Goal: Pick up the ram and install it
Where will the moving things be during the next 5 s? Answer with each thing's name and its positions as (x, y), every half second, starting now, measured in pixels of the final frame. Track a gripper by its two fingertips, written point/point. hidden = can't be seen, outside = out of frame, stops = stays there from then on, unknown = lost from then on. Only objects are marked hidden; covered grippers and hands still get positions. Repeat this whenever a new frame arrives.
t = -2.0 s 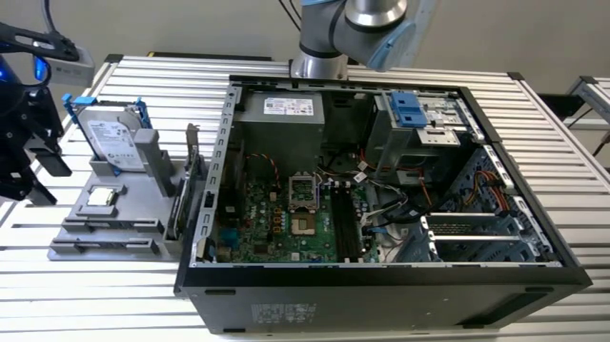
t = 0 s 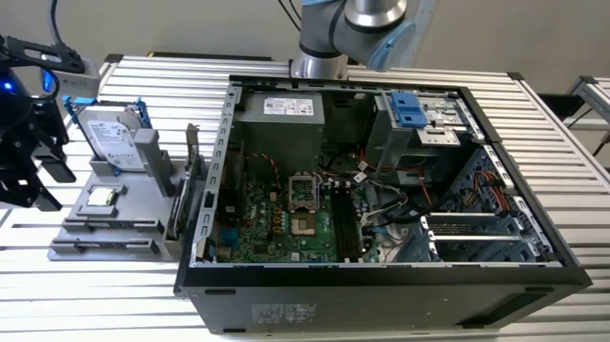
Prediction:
gripper: (69, 160)/(39, 219) (70, 162)/(41, 220) (71, 163)/(42, 222) (72, 165)/(43, 223) (73, 166)/(44, 224) (73, 168)/(45, 226) (74, 169)/(46, 227) (75, 170)/(47, 228) stops

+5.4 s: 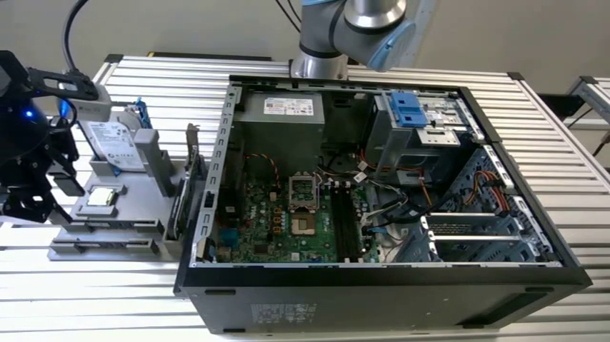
gripper: (78, 175)/(51, 233) (78, 176)/(52, 234) (79, 177)/(54, 235) (80, 178)/(55, 235) (81, 179)/(56, 236) (82, 181)/(57, 238) (83, 183)/(59, 240) (84, 184)/(60, 241) stops

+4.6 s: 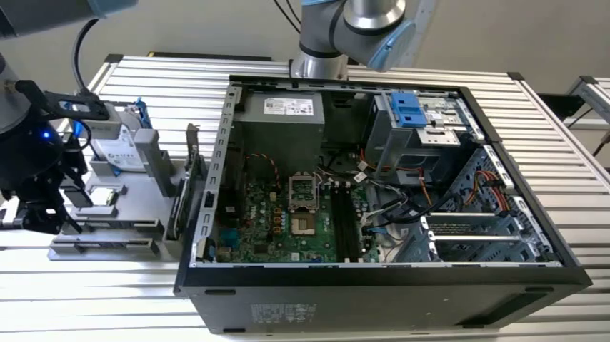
gripper: (85, 187)/(62, 243) (86, 188)/(63, 244) (87, 190)/(64, 246) (88, 191)/(65, 247) (89, 193)/(67, 248) (90, 194)/(68, 250) (91, 196)/(70, 251) (92, 198)/(71, 253) (93, 199)/(73, 254) stops

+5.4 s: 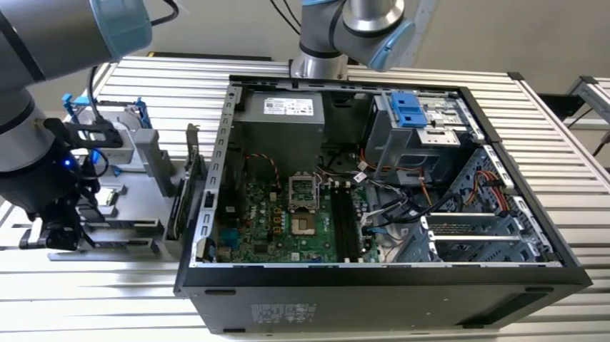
gripper: (97, 204)/(77, 258) (98, 206)/(79, 260) (99, 208)/(80, 261) (101, 209)/(82, 263) (102, 211)/(84, 265) (103, 213)/(85, 266) (104, 214)/(86, 267) (105, 215)/(87, 268) (106, 216)/(88, 269) (106, 216)/(88, 269) (101, 242)/(99, 248)

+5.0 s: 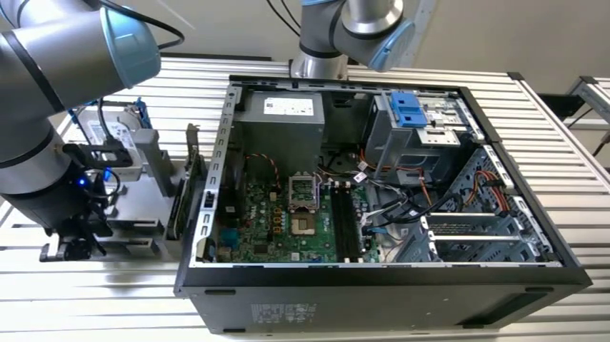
RAM stick: (104, 244) (104, 244) (104, 242) (104, 242) (103, 242) (101, 241) (99, 239) (97, 237) (95, 235) (93, 233) (92, 231)
gripper: (101, 242)/(99, 248) (101, 245)/(101, 245) (101, 245)/(101, 245) (101, 245)/(101, 245) (100, 245)/(100, 245) (99, 244)/(99, 244) (98, 242)/(98, 242) (96, 240)/(96, 240) (94, 237)/(94, 237) (92, 235)/(92, 235) (91, 233)/(91, 233)

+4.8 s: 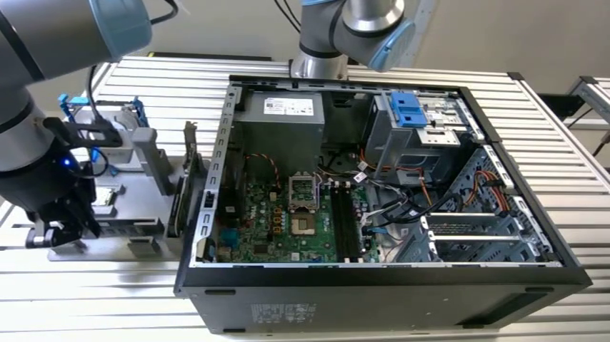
RAM stick: (92, 232) (91, 230) (89, 229) (88, 227) (87, 225) (86, 224) (85, 223) (84, 221) (83, 220) stops
gripper: (91, 234)/(91, 234) (90, 232)/(90, 232) (88, 231)/(88, 231) (87, 229)/(87, 229) (86, 227)/(86, 227) (84, 226)/(84, 226) (83, 225)/(83, 225) (82, 223)/(82, 223) (81, 222)/(81, 222) stops

